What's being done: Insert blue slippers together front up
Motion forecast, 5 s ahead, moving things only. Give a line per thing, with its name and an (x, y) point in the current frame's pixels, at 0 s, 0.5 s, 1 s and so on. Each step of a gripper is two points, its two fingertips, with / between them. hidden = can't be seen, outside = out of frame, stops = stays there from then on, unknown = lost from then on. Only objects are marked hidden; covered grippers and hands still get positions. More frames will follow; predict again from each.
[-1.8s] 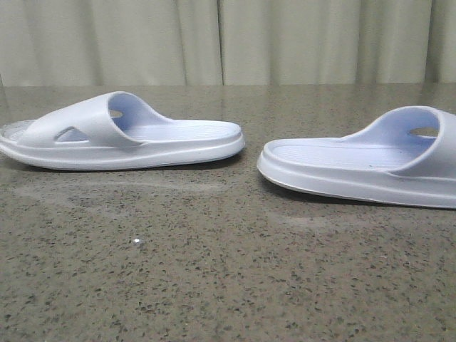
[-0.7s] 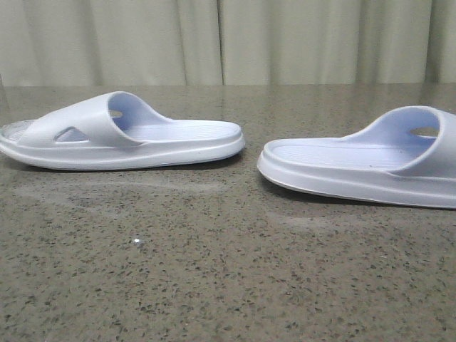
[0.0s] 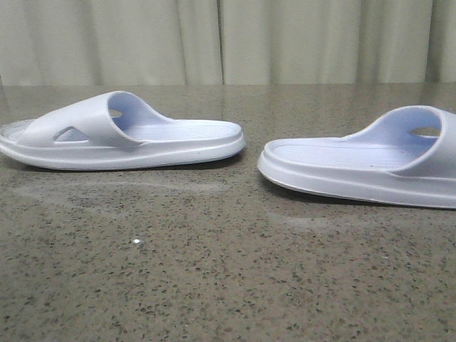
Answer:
pale blue slipper: (120, 137) (120, 137) (120, 137) (120, 137) (120, 137) (120, 137) (120, 137) (128, 134) (133, 130) (135, 54) (136, 13)
left gripper: outside outside outside outside outside outside (54, 108)/(4, 155) (49, 120)/(25, 152) (38, 128)/(30, 145) outside outside

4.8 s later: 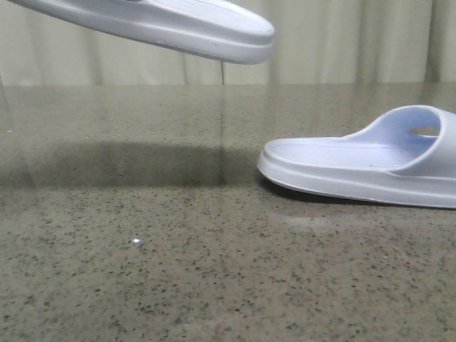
pale blue slipper: (137, 9) (135, 20) (132, 32) (132, 35) (133, 33) (134, 30) (140, 28) (165, 33) (179, 44) (150, 82) (145, 83)
pale blue slipper: (392, 162) (392, 162) (392, 162) (391, 159) (390, 157) hidden hidden hidden (362, 22) (320, 52) (311, 54)

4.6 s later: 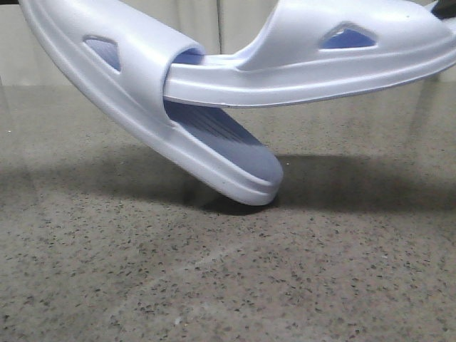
pale blue slipper: (144, 89) (146, 82) (147, 74) (147, 69) (142, 66) (141, 63) (147, 56) (153, 48) (157, 44) hidden (262, 25)
pale blue slipper: (312, 58) (311, 53) (310, 49) (307, 44) (293, 48) (282, 54) (290, 46) (298, 39) (303, 34) hidden (395, 20)
right gripper: (432, 13)/(447, 43) outside outside outside outside (375, 19)/(397, 42) (387, 13)/(408, 37) (399, 8)/(418, 32) (406, 4)/(424, 28) outside outside

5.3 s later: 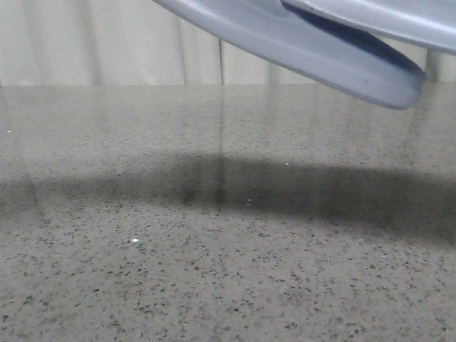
pale blue slipper: (269, 19) (248, 19) (215, 63) (209, 107) (208, 120) (203, 151) stops
pale blue slipper: (399, 9) (388, 14) (353, 71) (328, 109) (322, 106) (314, 105) (317, 109) (319, 111) stops
left gripper: outside outside outside (118, 43)/(105, 63) (117, 51)/(96, 85) (93, 61)/(48, 123) (48, 35)/(0, 96) outside outside outside outside

